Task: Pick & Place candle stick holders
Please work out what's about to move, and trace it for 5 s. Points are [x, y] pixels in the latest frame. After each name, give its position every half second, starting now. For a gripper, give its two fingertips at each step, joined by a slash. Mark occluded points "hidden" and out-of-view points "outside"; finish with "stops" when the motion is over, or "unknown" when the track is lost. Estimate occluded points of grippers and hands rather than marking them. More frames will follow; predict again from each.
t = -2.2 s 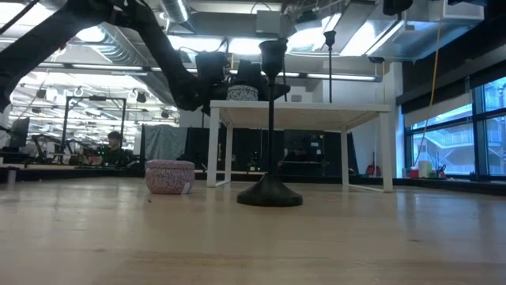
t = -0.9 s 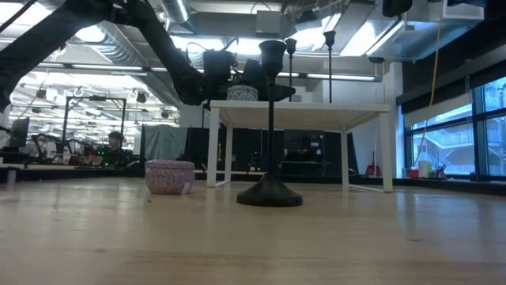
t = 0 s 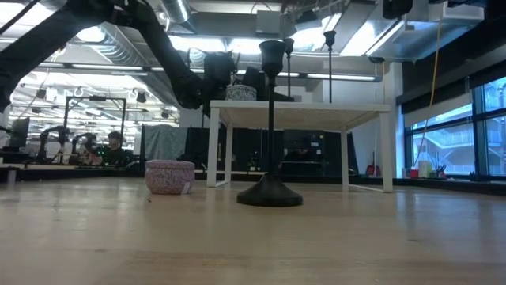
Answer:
robot's left gripper: [293, 101]/[294, 99] [293, 99]/[294, 96] [293, 79]/[294, 75] [288, 66]/[290, 62] [286, 73]/[288, 69] [277, 68]/[279, 64] [269, 39]/[269, 32] [253, 26]/[245, 13] [189, 37]/[178, 25] [139, 98]/[130, 98] [160, 90]/[158, 82]

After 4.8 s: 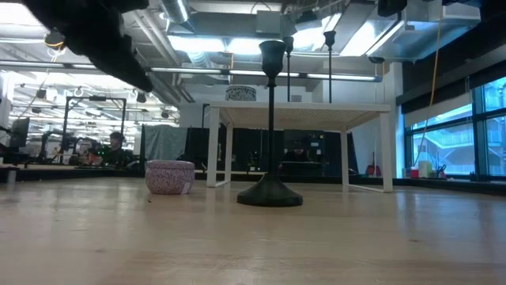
robot's left gripper: [151, 90]/[147, 85] [169, 110]/[170, 105] [165, 111]/[162, 102] [166, 115]/[167, 108] [168, 110]/[167, 104] [169, 112]/[164, 98] [165, 140]/[164, 131] [178, 165]/[176, 159] [191, 193]/[190, 194] [188, 195]/[184, 195] [186, 196]/[184, 195]

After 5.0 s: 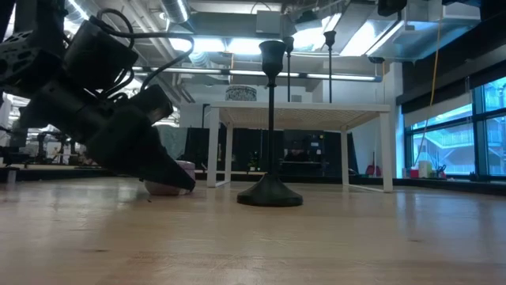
pink patterned round tin: [169, 177] [160, 175] [167, 109] [213, 45] [248, 36] [284, 65] [294, 76] [298, 83] [299, 88] [298, 94] [296, 96]
robot's left gripper: [186, 196]/[184, 195] [183, 196]/[181, 195] [187, 130]/[183, 117] [237, 51]/[237, 38] [267, 51]/[269, 38] [305, 73]/[311, 65] [299, 79]/[316, 72] [301, 94]/[322, 88] [298, 96]/[319, 92] [297, 104]/[318, 100] [296, 106]/[317, 103]
robot's right gripper: outside outside outside outside outside outside/[374, 7] stops

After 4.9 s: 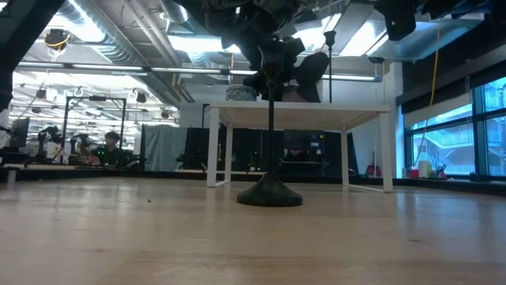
robot's left gripper: [296, 106]/[317, 103] [295, 106]/[318, 103] [292, 102]/[315, 100] [293, 90]/[316, 88] [299, 58]/[319, 54] outside outside outside outside outside outside
robot's right gripper: outside/[375, 4] outside/[375, 4] outside/[375, 4] outside/[375, 5] outside/[374, 5] outside/[373, 3] outside [357, 58]/[332, 88] [295, 113]/[293, 129] [271, 119]/[275, 135] [251, 138]/[260, 148]

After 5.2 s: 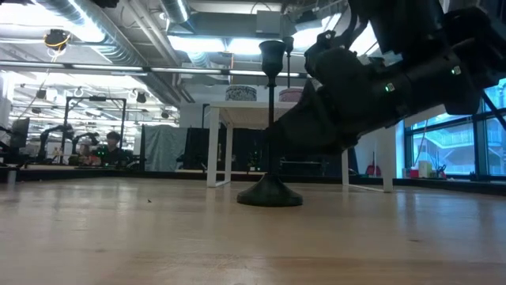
black candlestick holder: [270, 123] [269, 121] [258, 96] [239, 65] [226, 41] [224, 34] [225, 34] [225, 35] [226, 34] [228, 32] [230, 34]
robot's left gripper: outside outside outside [190, 16]/outside [214, 29]/outside [232, 26]/outside [240, 33]/[229, 9] [234, 22]/[230, 16] [234, 23]/[233, 22] [234, 12]/[234, 11] [237, 25]/[237, 24]
robot's right gripper: [253, 142]/[261, 150] [261, 156]/[262, 156] [250, 116]/[250, 118] [235, 92]/[236, 93] [217, 41]/[218, 43] [218, 41]/[219, 43] [219, 43]/[220, 44] [219, 43]/[220, 45] [219, 45]/[222, 50] [214, 14]/[218, 30] [217, 24]/[226, 39]

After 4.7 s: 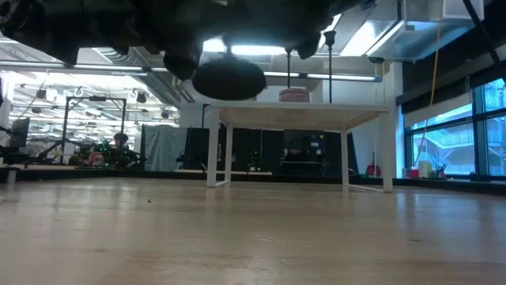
black candlestick holder: [229, 32] [232, 36] [229, 34] [246, 22] [237, 6] [229, 0] [232, 11] [245, 28] [247, 44] [248, 54] [247, 61]
robot's left gripper: [235, 17]/[235, 16] [237, 26]/[237, 25] [235, 25]/[235, 25] [250, 20]/[250, 19] outside outside outside [247, 27]/[247, 26] [249, 55]/[249, 55] [251, 54]/[251, 54] [250, 61]/[250, 61]
robot's right gripper: [216, 23]/[224, 37] [226, 34]/[233, 48] [269, 22]/[269, 40] [274, 30]/[272, 47] [278, 30]/[275, 47] [278, 30]/[275, 47] [273, 44]/[268, 58] [258, 78]/[253, 87] [285, 86]/[282, 96] [280, 77]/[275, 88] [289, 39]/[287, 50]

